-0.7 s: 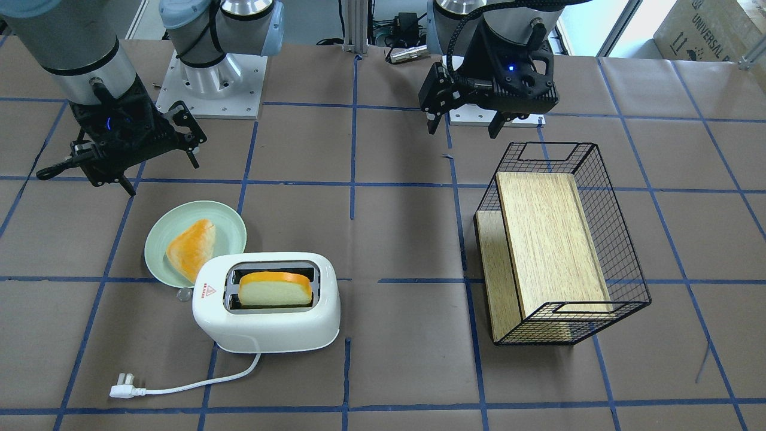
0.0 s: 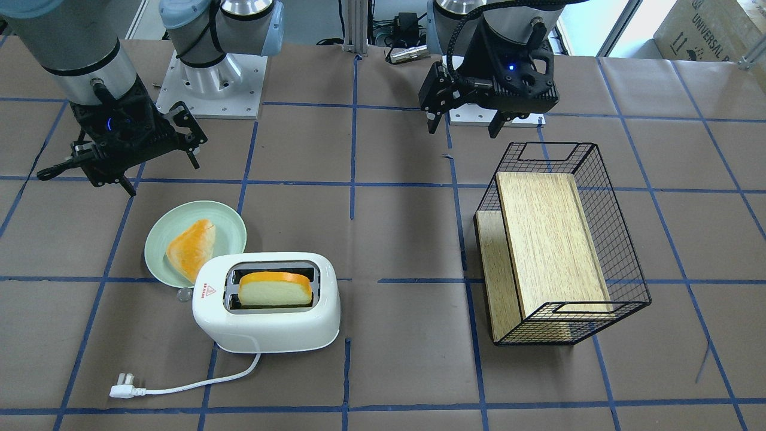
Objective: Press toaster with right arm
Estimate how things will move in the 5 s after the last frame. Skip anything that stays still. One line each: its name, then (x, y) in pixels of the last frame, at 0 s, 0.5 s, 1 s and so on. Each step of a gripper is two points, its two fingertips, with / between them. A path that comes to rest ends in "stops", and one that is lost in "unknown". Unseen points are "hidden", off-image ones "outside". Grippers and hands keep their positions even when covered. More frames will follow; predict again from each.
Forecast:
bread slice with orange crust: (275, 292) (275, 292) (275, 292) (275, 292) (275, 292) (275, 292) (275, 292) (275, 298) (275, 305) stops
left gripper: (133, 194)/(196, 166) (133, 198)/(195, 167) (134, 204)/(192, 171) (136, 240)/(170, 219) (139, 276)/(149, 267) (156, 287)/(163, 281) (176, 295)/(182, 289) (181, 304)/(186, 298) (185, 312)/(190, 306) stops

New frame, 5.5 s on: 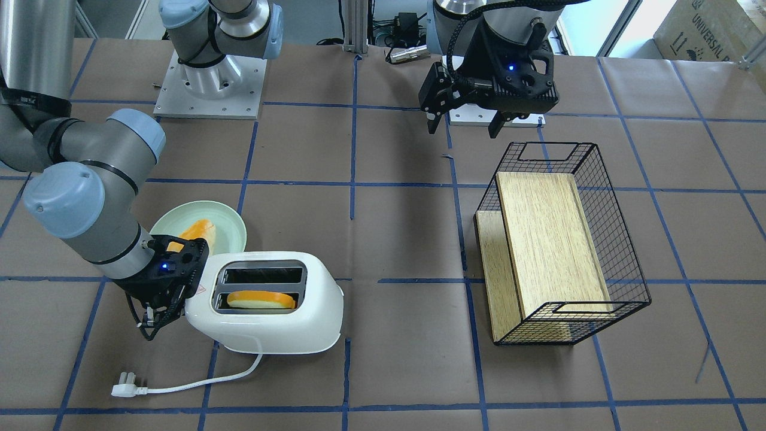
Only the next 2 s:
bread slice with orange crust: (263, 308) (279, 300) (285, 297) stops
left gripper: (183, 316)/(188, 310) (160, 314)/(173, 292) (146, 276)/(175, 251) (135, 215)/(186, 196) (127, 164)/(196, 150)

